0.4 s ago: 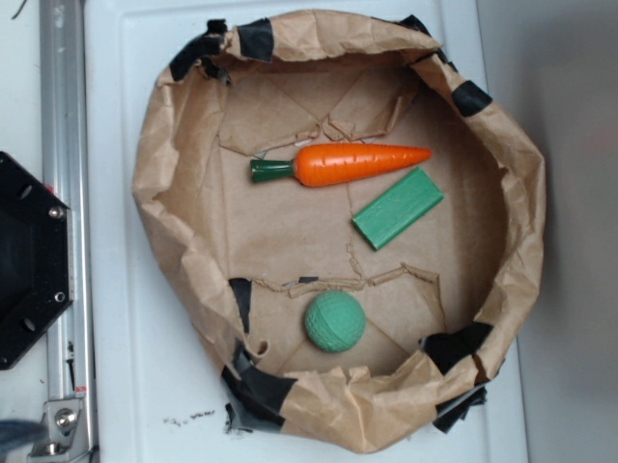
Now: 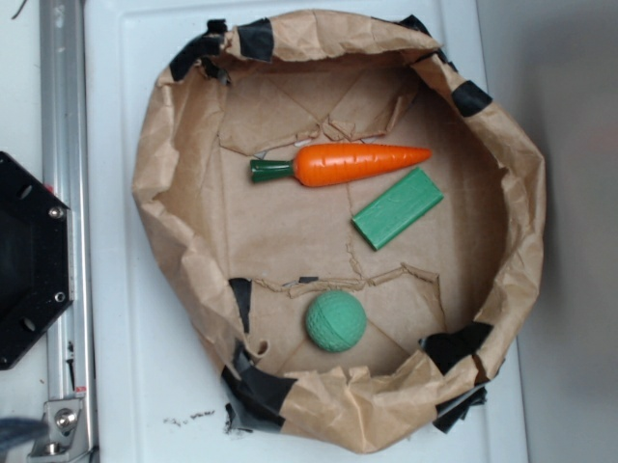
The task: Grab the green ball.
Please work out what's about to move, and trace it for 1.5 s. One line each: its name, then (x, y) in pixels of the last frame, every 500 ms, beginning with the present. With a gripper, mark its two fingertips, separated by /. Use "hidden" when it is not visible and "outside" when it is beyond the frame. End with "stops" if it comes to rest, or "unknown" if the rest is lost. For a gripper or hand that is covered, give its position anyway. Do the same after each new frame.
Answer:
green textured ball: (335, 321) (335, 321) (335, 321) (329, 338)
robot's right gripper: outside (172, 139)/(224, 245) (306, 220)/(386, 277) (322, 305)/(384, 364)

